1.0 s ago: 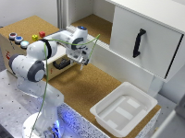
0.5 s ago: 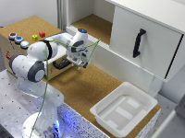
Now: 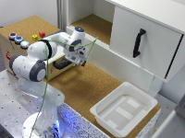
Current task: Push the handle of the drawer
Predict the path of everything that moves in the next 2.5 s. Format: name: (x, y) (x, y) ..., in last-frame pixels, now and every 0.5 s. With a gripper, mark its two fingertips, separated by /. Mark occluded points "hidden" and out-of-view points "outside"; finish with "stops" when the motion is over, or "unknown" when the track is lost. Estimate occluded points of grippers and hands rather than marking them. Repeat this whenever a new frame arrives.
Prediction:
wooden drawer with black handle: (57, 60) (56, 60) (51, 57) (47, 54) (44, 52) (43, 51)
gripper: (76, 61)/(75, 61) (73, 60)/(73, 60) (68, 58)/(68, 58) (63, 56)/(63, 56) (61, 52)/(61, 52) (60, 49)/(60, 49)

